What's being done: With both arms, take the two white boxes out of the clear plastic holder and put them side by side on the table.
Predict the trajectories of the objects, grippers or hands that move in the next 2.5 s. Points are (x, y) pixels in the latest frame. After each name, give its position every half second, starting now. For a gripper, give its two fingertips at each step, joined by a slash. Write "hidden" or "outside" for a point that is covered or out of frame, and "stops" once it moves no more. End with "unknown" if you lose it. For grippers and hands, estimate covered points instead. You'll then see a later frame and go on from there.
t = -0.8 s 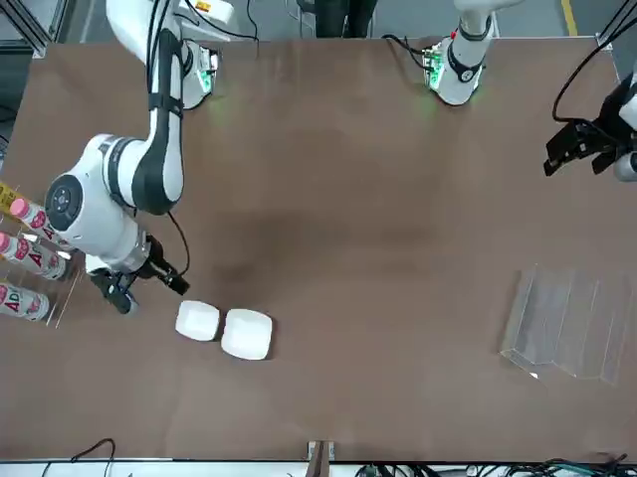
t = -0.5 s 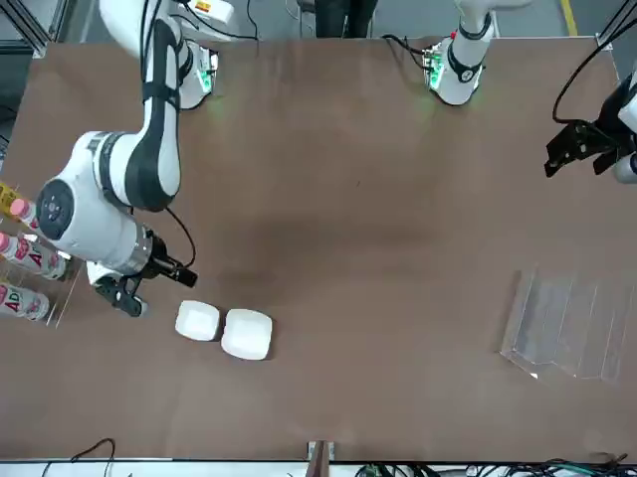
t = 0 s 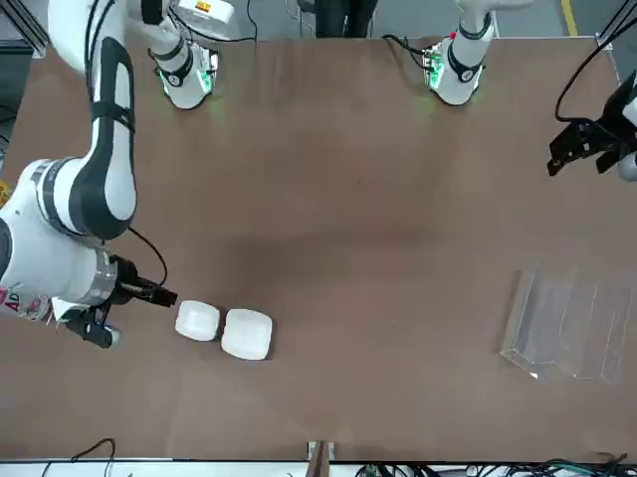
left gripper: (105, 346)/(174, 302) (82, 339)/(156, 300) (10, 306)/(105, 278) outside outside outside

